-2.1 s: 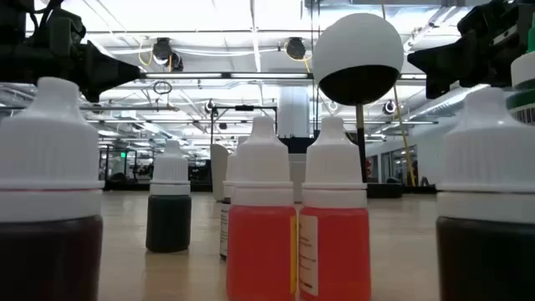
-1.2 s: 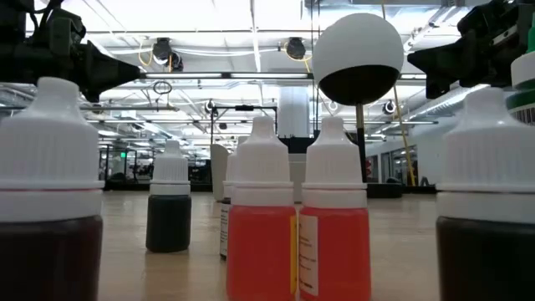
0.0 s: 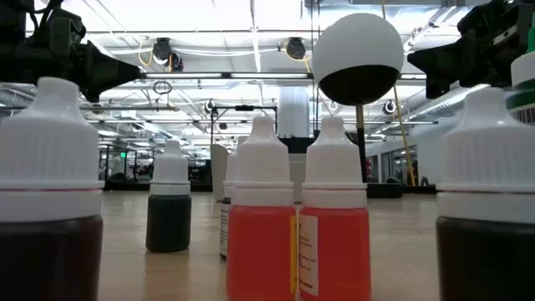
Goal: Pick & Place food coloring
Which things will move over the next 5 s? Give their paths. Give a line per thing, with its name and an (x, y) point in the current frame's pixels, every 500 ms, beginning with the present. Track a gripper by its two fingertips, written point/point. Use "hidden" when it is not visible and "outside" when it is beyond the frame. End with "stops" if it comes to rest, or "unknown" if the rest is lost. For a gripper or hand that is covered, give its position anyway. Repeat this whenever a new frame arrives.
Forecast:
robot's right gripper: (408, 76)/(408, 76) (408, 76)/(408, 76) (408, 76)/(408, 76) (408, 76)/(408, 76) (408, 76)/(408, 76) (408, 76)/(408, 76) (408, 76)/(408, 76) (408, 76)/(408, 76) (408, 76)/(408, 76) (408, 76)/(408, 76) (408, 63)/(408, 63)

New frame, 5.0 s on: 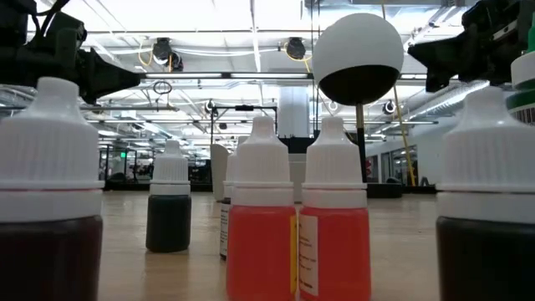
robot's right gripper: (408, 66)/(408, 66) (409, 52)/(409, 52) (406, 4)/(406, 4) outside outside outside outside outside outside outside outside

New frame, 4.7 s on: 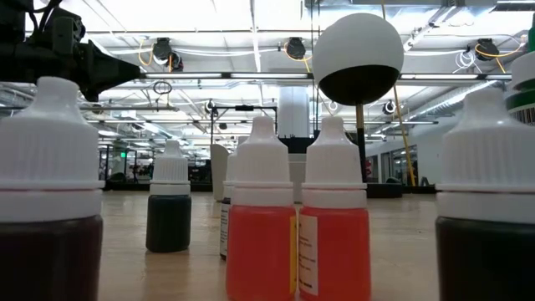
purple-capped food coloring bottle: (532, 155) (530, 155) (527, 155) (524, 155) (520, 155) (516, 155) stops

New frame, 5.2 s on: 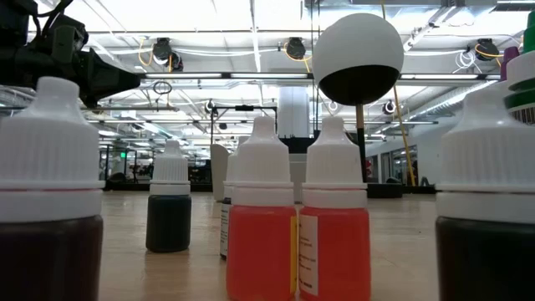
black-capped food coloring bottle: hidden hidden hidden hidden (487, 30) (385, 30) (302, 47) (275, 71) (259, 86) (245, 99) (239, 94)
robot's right gripper: outside outside outside outside (528, 46)/(505, 42) (395, 37)/(383, 27) (303, 37)/(294, 25) (291, 81)/(281, 73) (265, 86)/(256, 76) (255, 88)/(248, 78) (250, 80)/(244, 70)

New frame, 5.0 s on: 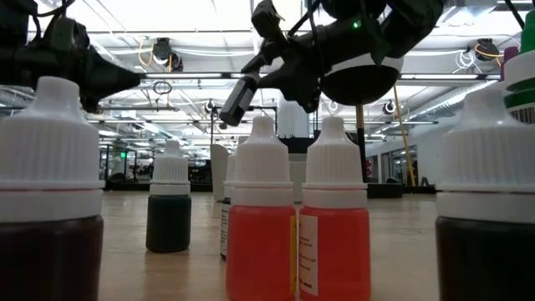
black-capped food coloring bottle: (240, 96) (224, 69) (225, 70) (226, 70) (229, 63) (232, 53) (236, 43) (237, 36) (239, 29) (240, 30) (241, 39)
robot's left gripper: (142, 80)/(142, 77) (181, 61)/(179, 47) (238, 79)/(240, 63) (238, 83)/(239, 77) (240, 79)/(240, 74) (243, 73)/(243, 69) (248, 58)/(248, 54) (250, 50)/(249, 47) (253, 42)/(252, 38) (254, 39)/(253, 35) (253, 42)/(253, 34)
robot's right gripper: (251, 82)/(244, 72) (238, 57)/(232, 44) (238, 56)/(232, 44) (240, 57)/(234, 45) (257, 44)/(251, 27) outside outside outside outside/(244, 9) outside/(240, 9) (241, 10)/(240, 17)

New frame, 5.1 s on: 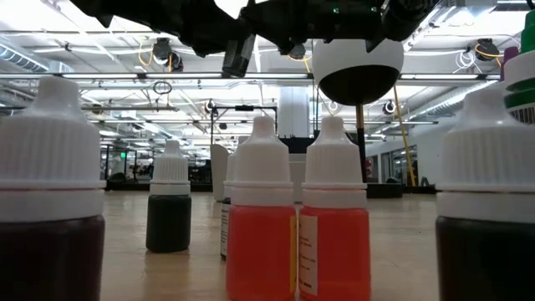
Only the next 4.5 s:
black-capped food coloring bottle: (241, 41) (251, 72) (242, 107) (237, 135) (234, 150) (236, 156) (235, 156) (240, 161) hidden hidden
robot's left gripper: (253, 45)/(252, 34) (199, 61)/(185, 38) (165, 104)/(163, 101) (163, 106)/(162, 105) (164, 106)/(163, 105) (165, 104)/(163, 103) (166, 102)/(165, 100) stops
robot's right gripper: (241, 15)/(241, 22) (248, 50)/(250, 55) (237, 89)/(242, 92) (230, 107)/(236, 109) (226, 128)/(232, 130) (230, 133)/(237, 134) (225, 126)/(232, 128) (236, 129)/(242, 131) (234, 150)/(240, 150) (228, 148)/(234, 148)

